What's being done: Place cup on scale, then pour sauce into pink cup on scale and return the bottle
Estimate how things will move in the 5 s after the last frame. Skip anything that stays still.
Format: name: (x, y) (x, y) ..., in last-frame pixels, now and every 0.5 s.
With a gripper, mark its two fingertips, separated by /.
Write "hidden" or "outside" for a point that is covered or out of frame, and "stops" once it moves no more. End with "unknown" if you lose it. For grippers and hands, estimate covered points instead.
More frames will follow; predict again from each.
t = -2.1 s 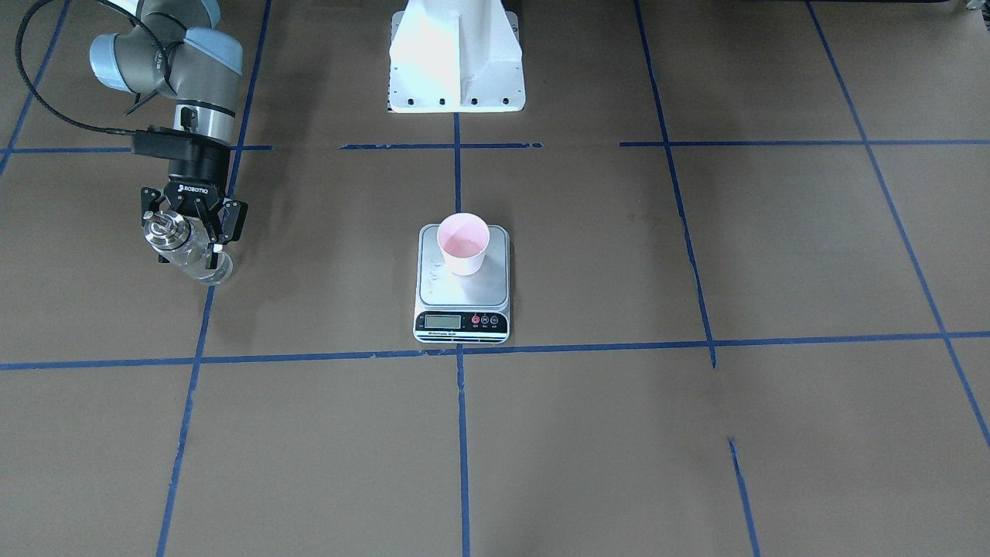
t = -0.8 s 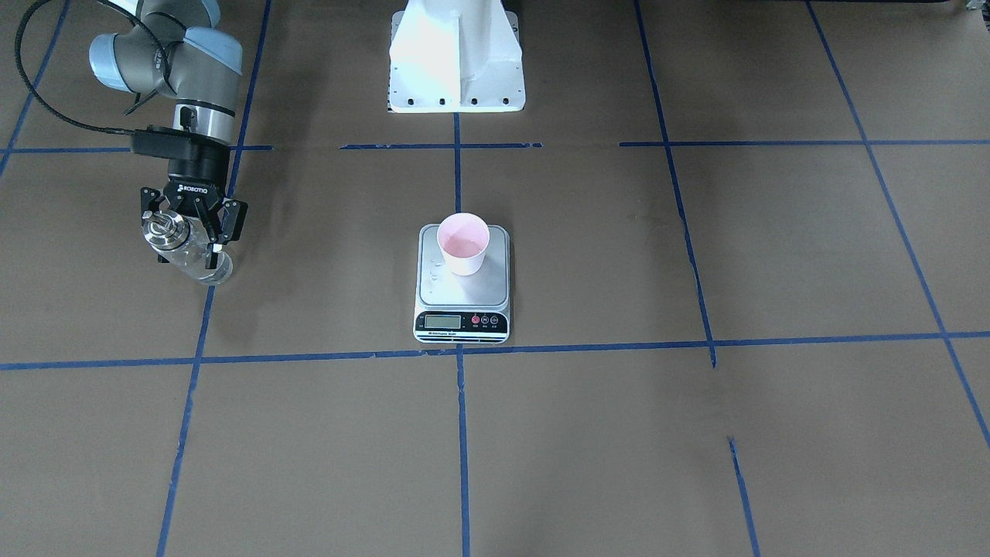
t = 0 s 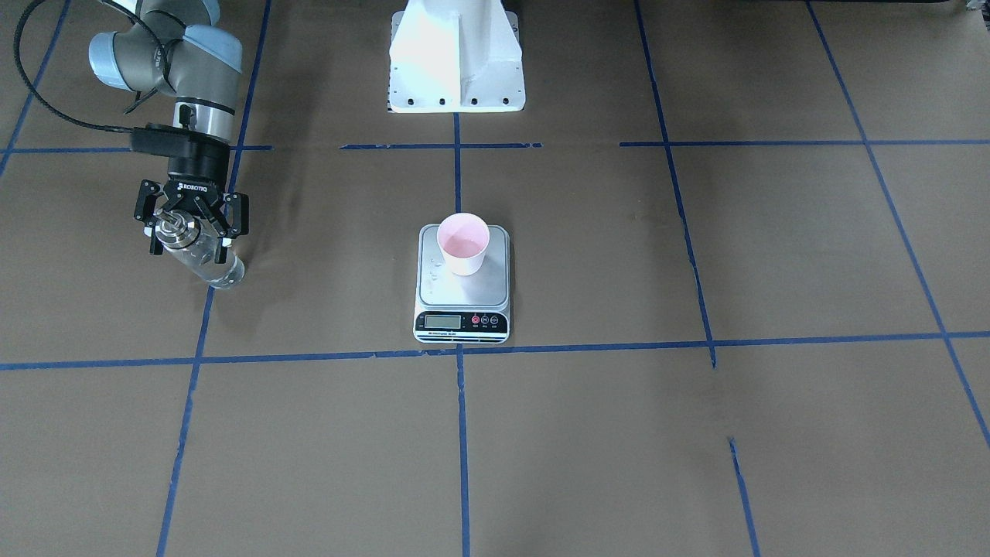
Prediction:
robot's right gripper: (218, 262)/(159, 255) (234, 251)/(175, 245) (241, 219)/(183, 216) (212, 181)/(151, 180) (180, 138)/(112, 137) (137, 119)/(58, 114) (51, 165)/outside outside outside outside outside

